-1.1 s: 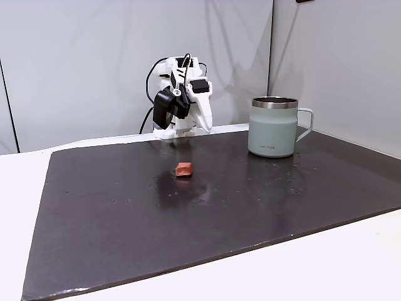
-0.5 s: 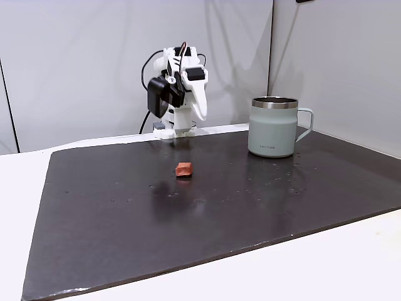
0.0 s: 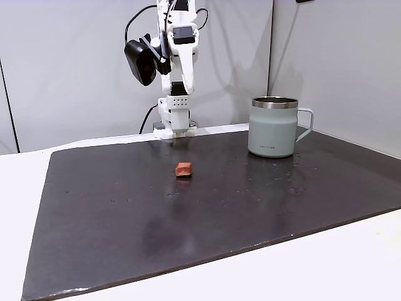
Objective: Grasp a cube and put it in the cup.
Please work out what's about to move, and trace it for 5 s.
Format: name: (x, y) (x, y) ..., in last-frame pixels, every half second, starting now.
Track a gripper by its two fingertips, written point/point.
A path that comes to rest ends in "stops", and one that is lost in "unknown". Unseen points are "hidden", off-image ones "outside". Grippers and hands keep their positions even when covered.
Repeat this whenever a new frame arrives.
small red-orange cube: (184, 169) (184, 169) (184, 169) (184, 169) (184, 169) (184, 169) (185, 167) (187, 165) (191, 149) (201, 111) (213, 81)
gripper: (186, 92)/(186, 92) (180, 116)/(180, 116) (178, 128)/(178, 128) (182, 135)/(176, 137) (183, 146)/(168, 154) (189, 160)/(177, 170) (187, 173)/(175, 185) (186, 175)/(180, 182) (184, 169)/(182, 172) (185, 114)/(183, 114) (221, 84)/(221, 82)

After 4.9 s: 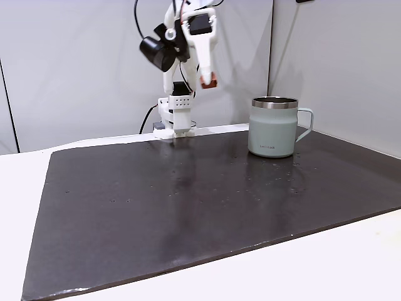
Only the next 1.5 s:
small red-orange cube: (209, 80) (232, 86) (256, 91) (275, 95)
gripper: (206, 89)/(205, 87) (279, 79)/(283, 77) (277, 95)/(282, 94) (277, 97)/(285, 96)

